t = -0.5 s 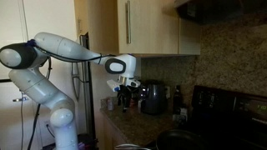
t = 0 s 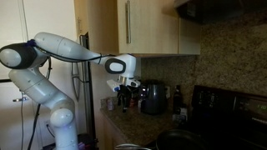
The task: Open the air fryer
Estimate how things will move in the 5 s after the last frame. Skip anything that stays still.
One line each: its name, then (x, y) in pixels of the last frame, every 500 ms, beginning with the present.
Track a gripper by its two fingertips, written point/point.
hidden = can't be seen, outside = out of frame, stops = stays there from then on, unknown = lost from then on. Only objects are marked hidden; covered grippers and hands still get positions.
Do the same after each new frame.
gripper: (124, 112)/(119, 106) (118, 110)/(111, 105) (121, 107)/(113, 104) (130, 105)/(123, 104) (132, 105)/(125, 104) (137, 104)/(131, 102) (139, 104)/(133, 102) (141, 104)/(135, 102) (142, 105)/(136, 103) (142, 104)/(139, 104) (142, 104)/(140, 104)

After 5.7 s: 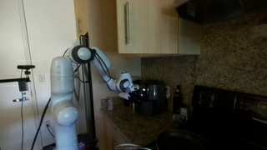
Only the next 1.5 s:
gripper: (137, 107)/(134, 106) (136, 108)/(133, 107) (137, 104)/(132, 102) (132, 101)/(127, 98)

